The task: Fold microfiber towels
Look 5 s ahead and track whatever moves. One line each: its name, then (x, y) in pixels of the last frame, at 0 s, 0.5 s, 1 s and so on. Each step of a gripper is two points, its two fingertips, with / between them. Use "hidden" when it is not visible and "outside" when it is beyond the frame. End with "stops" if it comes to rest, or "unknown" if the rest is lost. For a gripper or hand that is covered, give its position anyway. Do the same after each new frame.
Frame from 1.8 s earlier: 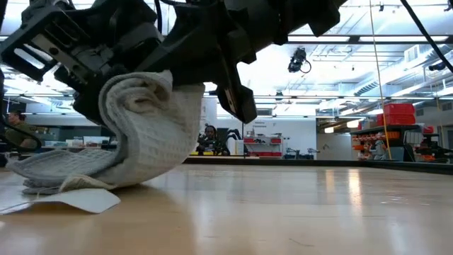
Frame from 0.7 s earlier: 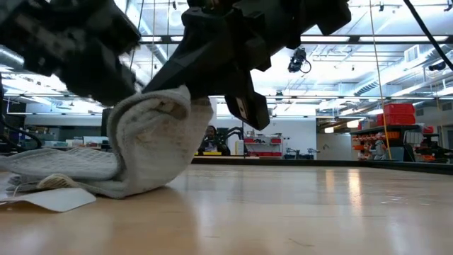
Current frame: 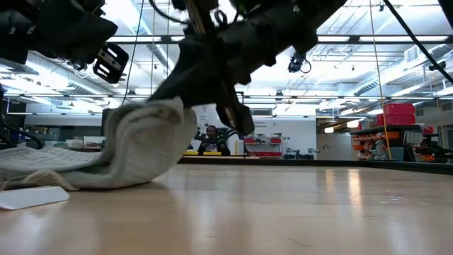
gray microfiber towel with tag: (113, 151) (113, 153) (95, 148) (74, 140) (58, 134) (51, 137) (43, 140) (39, 140) (41, 136) (54, 139) (72, 151)
robot's left gripper: (115, 29)/(115, 29) (75, 110)/(75, 110) (51, 166)/(51, 166) (49, 171)/(49, 171) (54, 175)/(54, 175) (67, 165)/(64, 164) (72, 171)/(57, 164) (57, 103)/(42, 92) (52, 105)/(38, 95) (76, 134)/(72, 132) (45, 128)/(37, 124)
robot's right gripper: (149, 103)/(150, 105) (154, 110)/(155, 112) (138, 79)/(139, 82) (78, 94)/(80, 96) (41, 81)/(42, 84) (1, 86)/(2, 88) (10, 104)/(12, 106) (12, 98)/(14, 100) (23, 100)/(24, 102) (59, 105)/(60, 107) (82, 100)/(83, 101)

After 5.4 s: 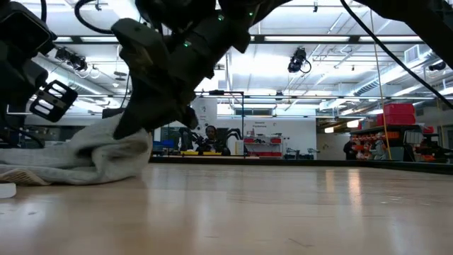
gray microfiber towel with tag: (78, 157) (121, 153) (143, 155) (157, 159) stops
robot's left gripper: (28, 88)/(19, 83) (21, 98)/(19, 97) (36, 96)/(34, 95) (80, 95)/(78, 94) (42, 130)/(39, 127) (73, 165)/(68, 158) (78, 169)/(76, 157) (64, 169)/(68, 149) (33, 185)/(31, 170) (77, 164)/(76, 148) (95, 146)/(93, 128)
robot's right gripper: (118, 136)/(119, 137) (162, 122)/(163, 123) (197, 140)/(201, 145) (211, 118)/(220, 134) (247, 122)/(252, 136) (245, 109)/(249, 130) (246, 105)/(248, 126) (249, 101)/(249, 126) (253, 100)/(252, 126) (243, 113)/(247, 128) (246, 90)/(246, 109)

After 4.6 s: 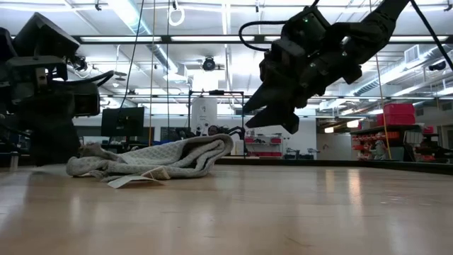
gray microfiber towel with tag: (156, 159) (156, 159) (156, 159) (156, 159) (156, 159) (152, 159) (151, 159) (149, 159) (147, 159) (150, 161) (176, 164)
robot's left gripper: (78, 163)/(77, 147) (96, 140)/(94, 122) (97, 105)/(91, 81) (102, 135)/(100, 118) (95, 159)/(96, 143) (81, 164)/(81, 147) (108, 136)/(107, 117) (144, 151)/(145, 134) (173, 171)/(173, 155) (153, 167)/(153, 151) (122, 164)/(120, 145)
robot's right gripper: (243, 111)/(246, 126) (248, 91)/(249, 114) (233, 120)/(239, 154) (218, 126)/(226, 154) (218, 125)/(225, 154) (222, 128)/(227, 154) (217, 125)/(222, 151) (207, 125)/(213, 155) (185, 127)/(190, 151) (192, 149)/(193, 151) (221, 157)/(221, 158)

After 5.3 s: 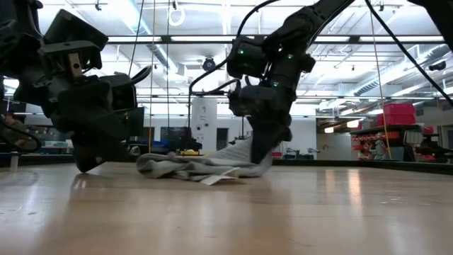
gray microfiber towel with tag: (207, 164) (210, 161) (210, 161) (210, 161) (210, 161) (210, 161) (213, 157) (219, 148) (225, 140) (238, 145) (258, 153)
robot's left gripper: (121, 166)/(119, 147) (120, 166)/(115, 150) (116, 161)/(111, 148) (117, 150)/(111, 138) (121, 147)/(114, 136) (126, 138)/(118, 126) (129, 132)/(121, 119) stops
robot's right gripper: (252, 165)/(253, 165) (237, 117)/(247, 128) (218, 88)/(226, 104) (191, 159)/(207, 152) (170, 156)/(188, 152) (156, 161)/(176, 155) (149, 183)/(169, 173) (160, 124)/(160, 124) (214, 77)/(215, 77) (259, 75)/(259, 74) (293, 102)/(294, 102)

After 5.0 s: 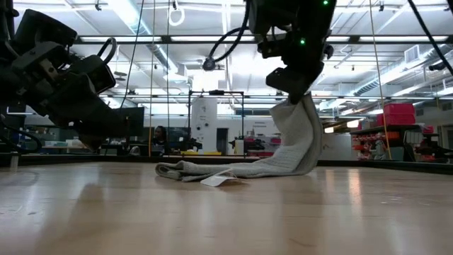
gray microfiber towel with tag: (258, 153) (252, 151) (243, 150) (232, 156) (226, 164) (226, 165) (226, 165) (226, 165) (226, 165) (224, 164) (221, 164)
robot's right gripper: (293, 102)/(294, 102) (260, 109)/(260, 109) (232, 107)/(232, 108) (208, 132)/(208, 132) (197, 159)/(198, 159) (183, 153)/(196, 162) (180, 138)/(195, 150) (257, 118)/(270, 123) (279, 126)/(290, 135) (279, 157)/(291, 170) (264, 155)/(275, 171)

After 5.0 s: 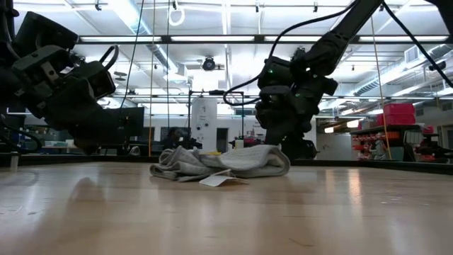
gray microfiber towel with tag: (221, 164) (221, 165) (228, 161) (227, 155) (224, 155) (206, 156) (182, 156) (157, 157) (148, 158) (146, 158) (124, 145)
robot's left gripper: (124, 141)/(117, 128) (123, 141)/(117, 128) (123, 142)/(117, 128) (124, 142)/(118, 128) (125, 141)/(119, 128) (124, 143)/(119, 129) (125, 139)/(119, 125) (121, 146)/(116, 132) (119, 149)/(114, 138) (97, 147)/(96, 146) (80, 161)/(79, 161)
robot's right gripper: (264, 155)/(275, 171) (274, 170)/(275, 170) (273, 146)/(273, 146) (260, 126)/(260, 126) (241, 119)/(241, 119) (205, 129)/(205, 129) (179, 150)/(179, 150) (151, 123)/(151, 123) (138, 123)/(138, 123) (143, 128)/(143, 128) (121, 104)/(121, 104)

